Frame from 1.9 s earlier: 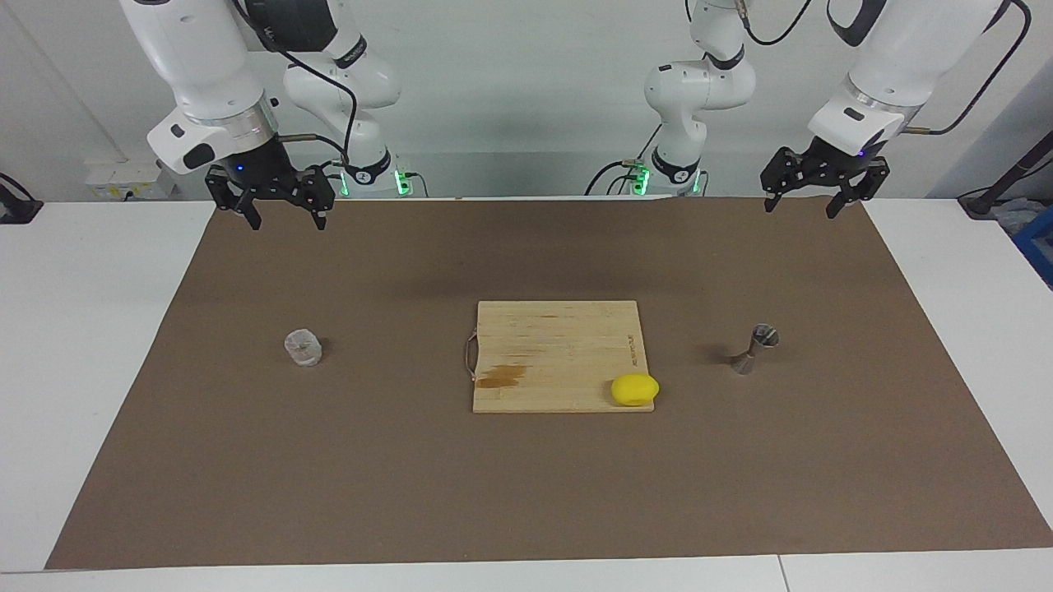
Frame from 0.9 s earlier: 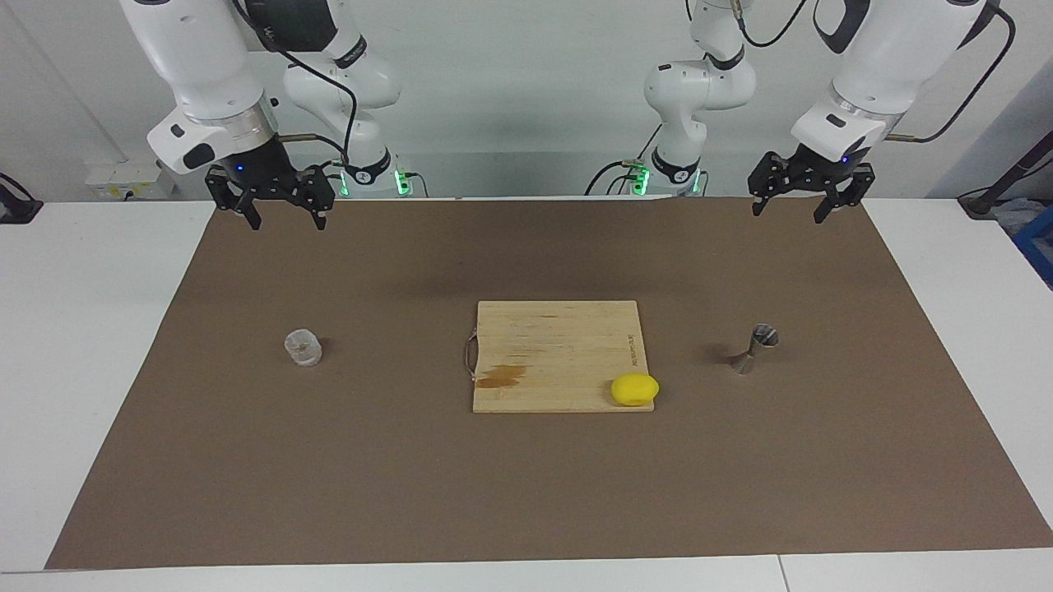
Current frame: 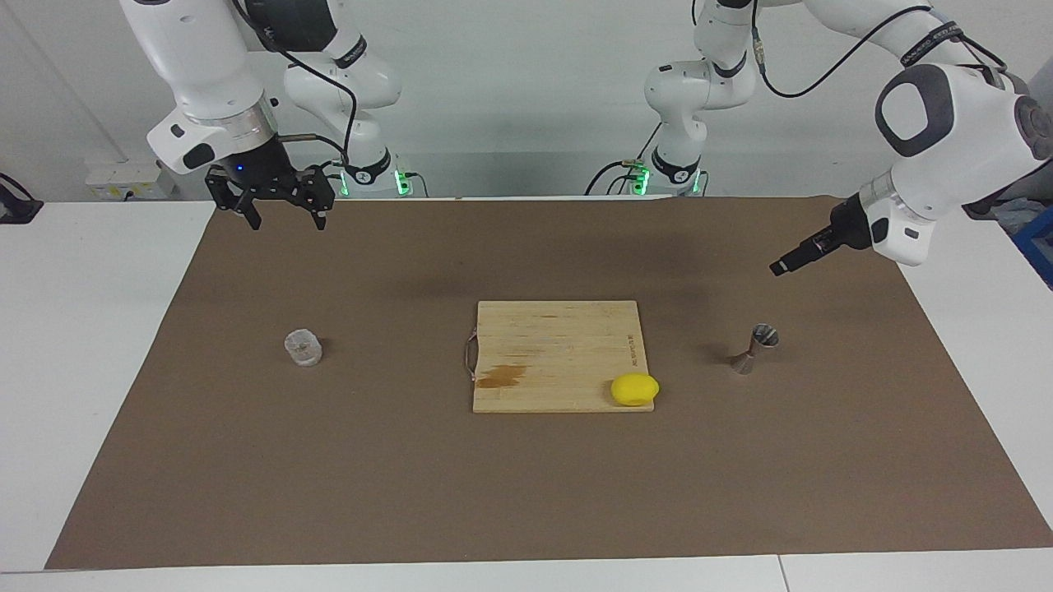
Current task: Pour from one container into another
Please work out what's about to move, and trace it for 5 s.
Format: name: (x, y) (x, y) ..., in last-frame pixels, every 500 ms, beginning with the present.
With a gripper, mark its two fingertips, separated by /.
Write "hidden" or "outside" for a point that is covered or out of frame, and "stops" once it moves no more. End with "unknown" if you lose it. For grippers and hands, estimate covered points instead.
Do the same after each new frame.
metal jigger: (755, 349) (755, 349) (755, 349) (755, 349) (755, 349) (755, 349) (755, 349) (754, 349) (751, 349) (719, 343) (651, 334)
robot's left gripper: (777, 270)/(806, 251) (793, 305)/(790, 269) (808, 329)/(780, 289) (812, 342)/(775, 305) (797, 343)/(761, 307) (785, 350)/(750, 315) (780, 352)/(746, 319) (771, 350)/(748, 327) (769, 349)/(749, 330) (747, 341)/(730, 320) (661, 334)/(648, 310)

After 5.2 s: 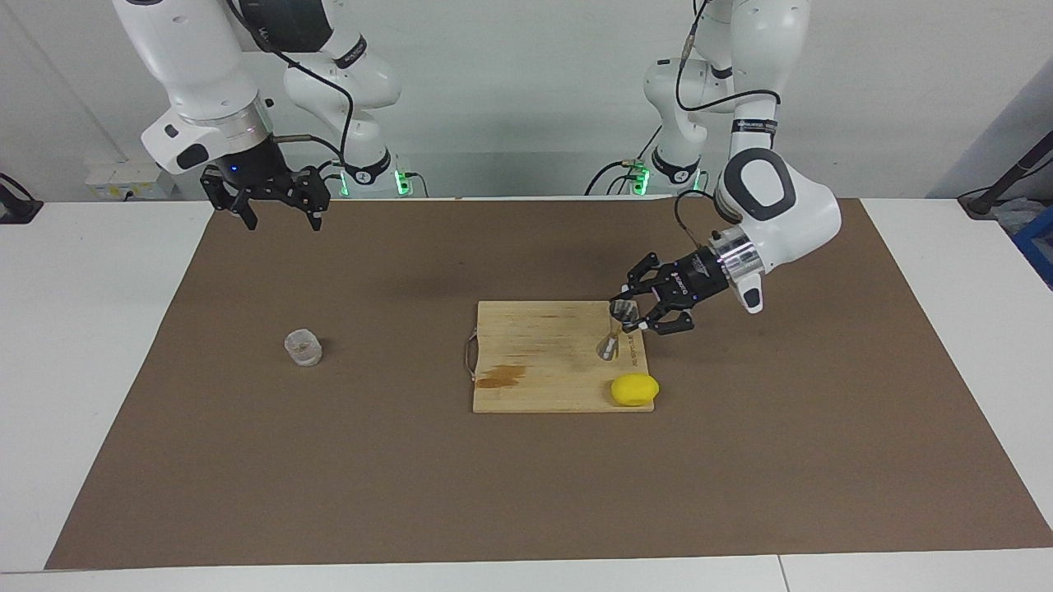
metal jigger: (615, 331) (551, 329) (523, 343) (509, 350) (500, 347) stops
small clear cup: (303, 347) (303, 347) (303, 347) (303, 347) (303, 347) (303, 347) (303, 347) (303, 347) (303, 347) (306, 345) (325, 344)
robot's left gripper: (626, 330)/(614, 307) (556, 329)/(542, 307) (526, 344)/(512, 324) (512, 350)/(497, 330) (503, 348)/(488, 328) (510, 353)/(487, 321) (511, 341)/(483, 303) (545, 342)/(513, 301) (581, 335)/(562, 292) (637, 321)/(634, 284) (723, 322)/(727, 288)
robot's right gripper: (255, 225)/(315, 226) (268, 221)/(320, 233) (278, 243)/(305, 275) (276, 299)/(278, 342) (285, 320)/(279, 361) (283, 325)/(273, 364) (290, 336)/(280, 374) (299, 334)/(290, 372) (308, 336)/(302, 370) (312, 342)/(309, 362) (329, 341)/(325, 363)

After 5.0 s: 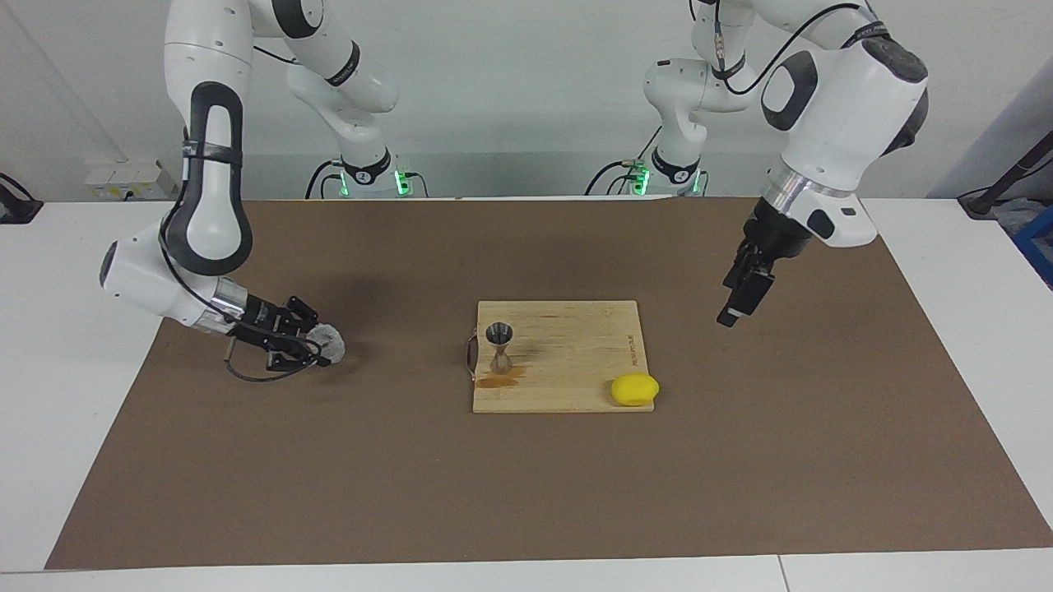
small clear cup: (326, 344) (371, 340) (419, 337) (448, 339) (462, 337) stops
robot's left gripper: (729, 320)/(732, 287) (773, 296)/(797, 275) (794, 267)/(844, 264) (771, 235)/(828, 236) (774, 215)/(831, 215) (767, 207)/(822, 207) (776, 206)/(831, 205) stops
robot's right gripper: (332, 341)/(327, 363) (376, 336)/(373, 359) (420, 335)/(418, 359) (444, 338)/(442, 362) (450, 339)/(451, 362) (461, 334)/(466, 356) (456, 335)/(463, 356) (457, 335)/(466, 356) stops

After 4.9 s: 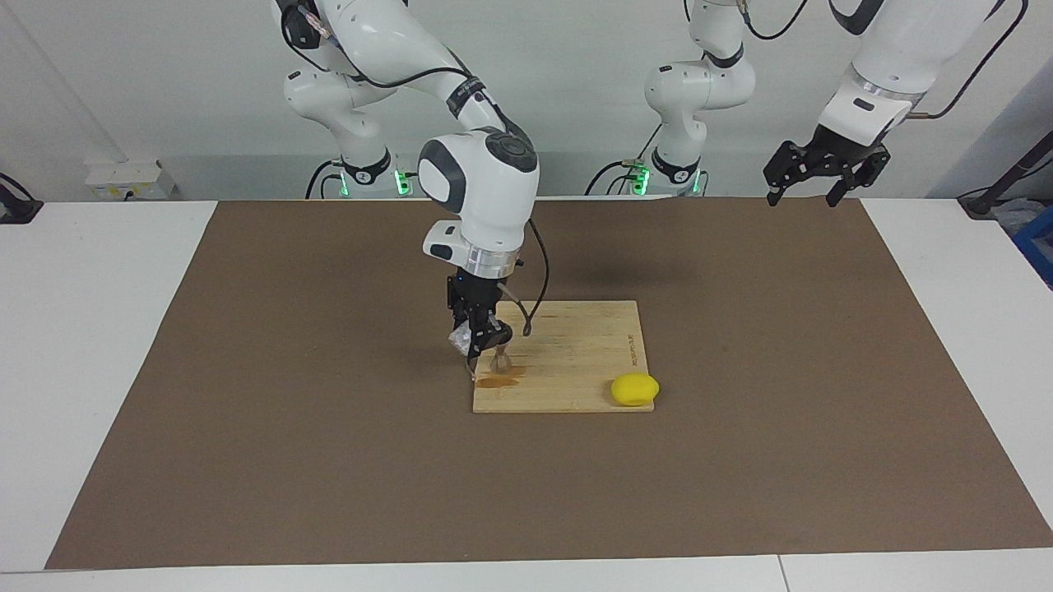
small clear cup: (467, 337) (471, 337) (470, 339) (469, 338) (471, 337) (474, 335) (475, 336) (463, 340) (445, 346) (404, 350) (363, 353)
robot's right gripper: (458, 336)/(472, 355) (462, 337)/(477, 355) (460, 339)/(475, 357) (458, 340)/(474, 358) (462, 338)/(477, 356) (467, 335)/(481, 353) (467, 334)/(480, 353) (459, 338)/(469, 358) (438, 345)/(441, 368) (402, 350)/(404, 373) (366, 351)/(366, 372)

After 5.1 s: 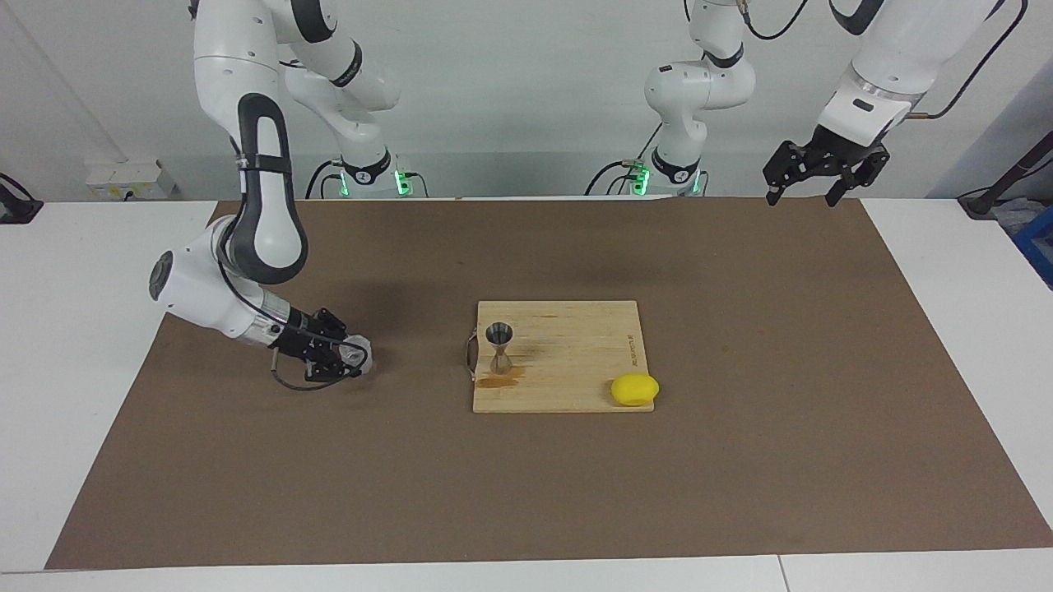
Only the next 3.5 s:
robot's right gripper: (359, 352)/(358, 373) (348, 350)/(346, 370) (344, 335)/(340, 374) (327, 308)/(337, 341) (332, 300)/(368, 317) (315, 296)/(362, 301) (274, 263)/(329, 267) (244, 223)/(303, 229)

